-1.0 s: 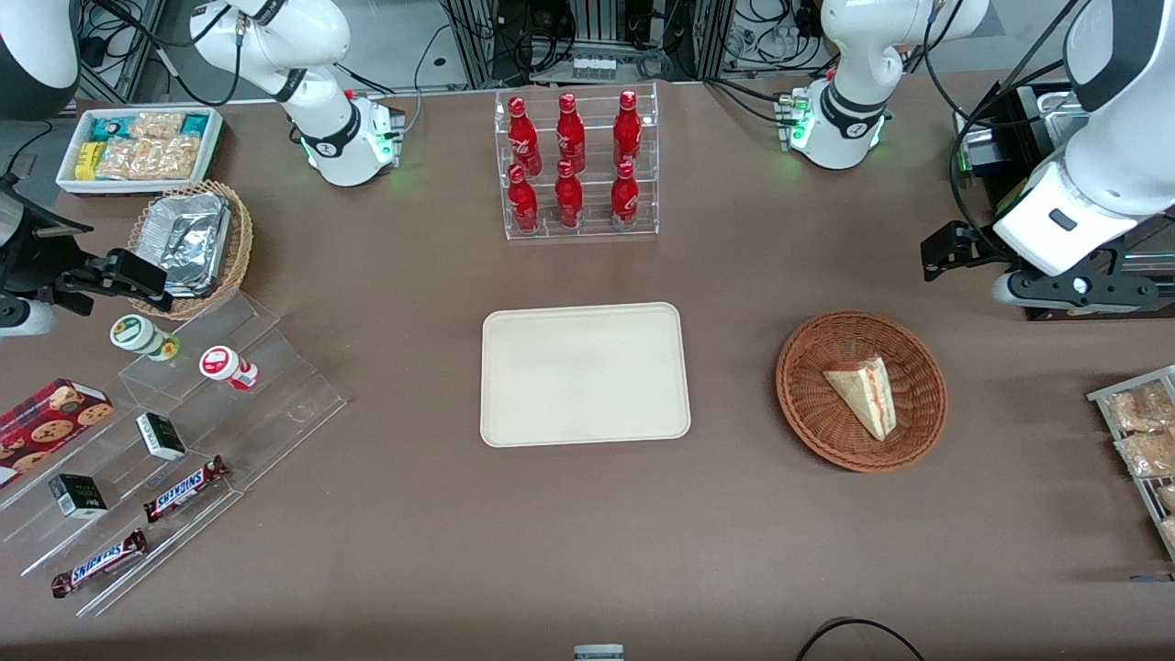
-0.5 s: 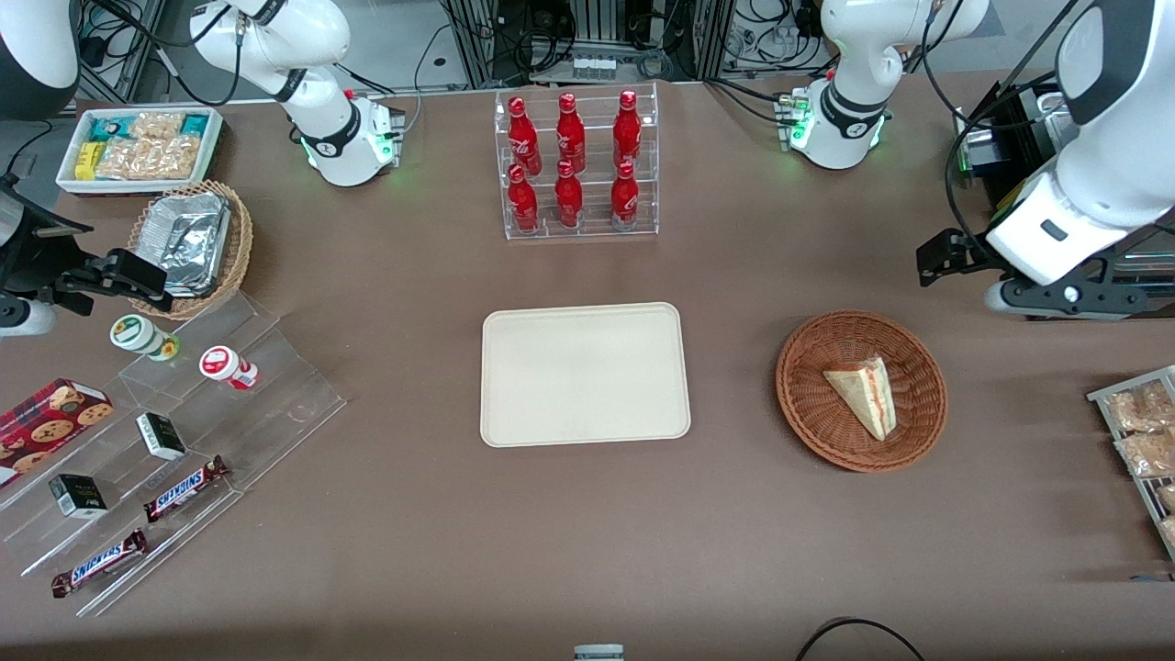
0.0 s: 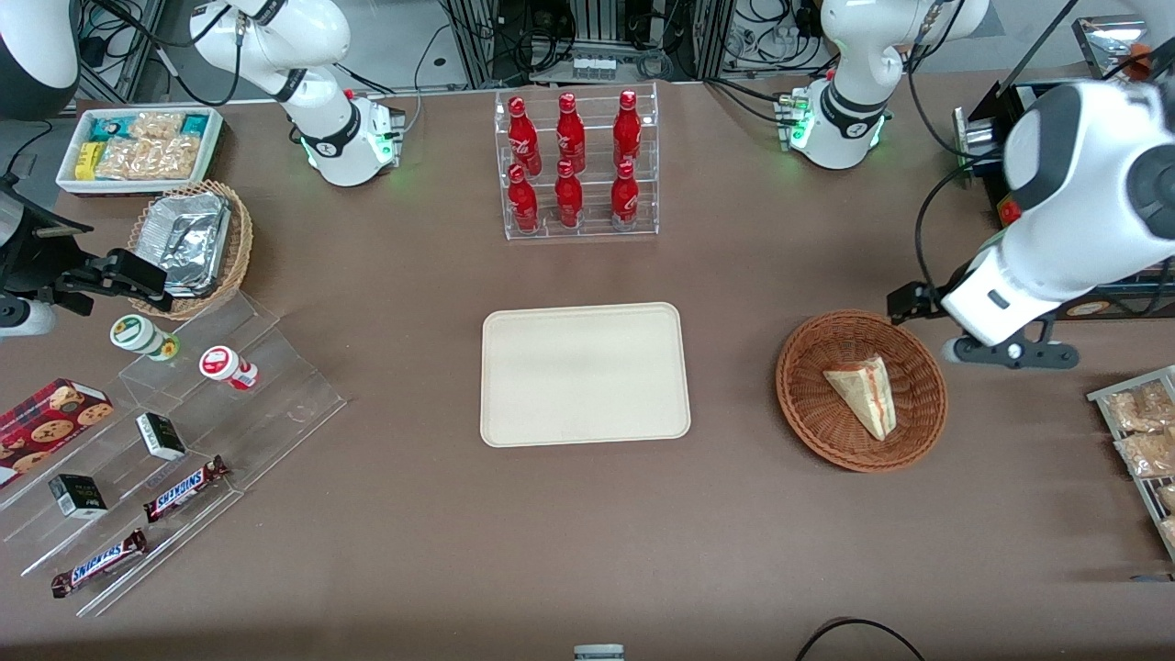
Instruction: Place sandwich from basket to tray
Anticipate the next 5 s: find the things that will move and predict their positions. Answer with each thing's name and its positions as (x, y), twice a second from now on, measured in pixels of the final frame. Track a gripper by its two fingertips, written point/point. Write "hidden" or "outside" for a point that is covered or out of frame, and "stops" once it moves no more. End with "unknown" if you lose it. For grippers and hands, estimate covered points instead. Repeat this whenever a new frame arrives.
triangular sandwich: (865, 395) (865, 395) (865, 395) (865, 395) (865, 395) (865, 395) (865, 395) (847, 390) (826, 384) (723, 386) (638, 383)
gripper: (895, 320)/(961, 325) (862, 354)/(920, 358) (855, 362)/(909, 362) (860, 384)/(902, 359) (858, 389)/(893, 359) (849, 393)/(883, 363) (853, 387)/(869, 372) (866, 371)/(874, 365) (829, 364)/(838, 361) (733, 365)/(742, 364) (620, 358)/(628, 356)

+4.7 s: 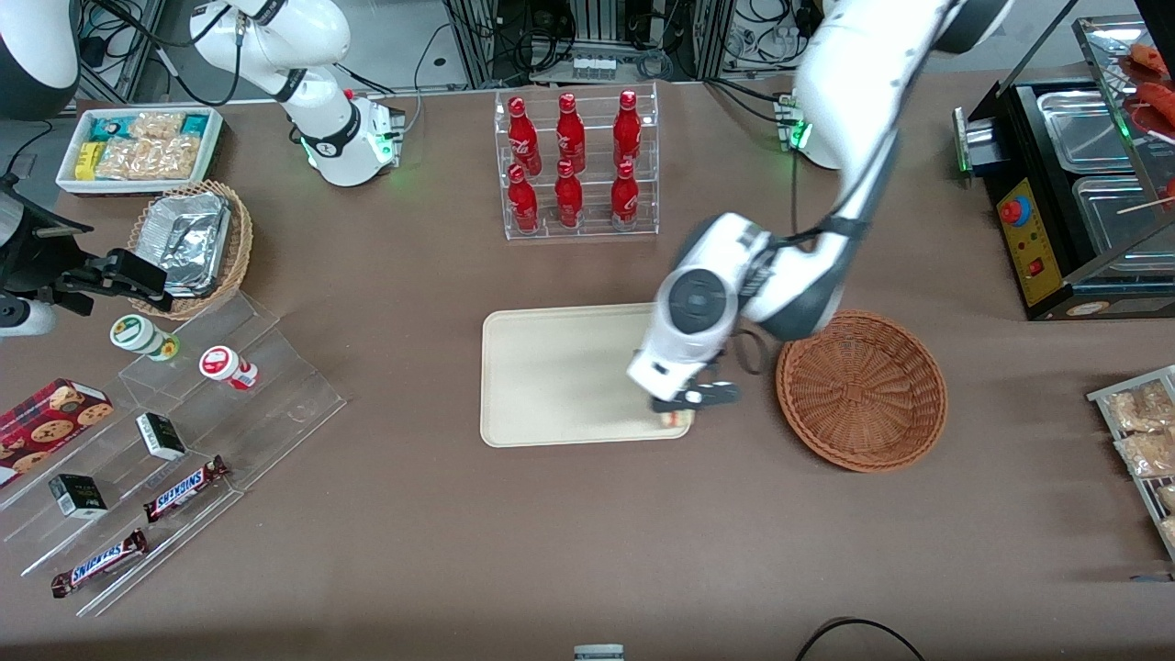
triangular sandwich: (668, 387) (608, 379) (583, 376) stops
gripper: (675, 365)/(683, 364) (584, 354)/(592, 352) (576, 357)/(584, 355) (578, 357)/(586, 354) (565, 362)/(596, 352) (547, 355)/(599, 342) (586, 355)/(644, 350) (729, 381)/(792, 381) (870, 348)/(940, 356) (948, 302)/(1024, 304) (1010, 258)/(1091, 259)

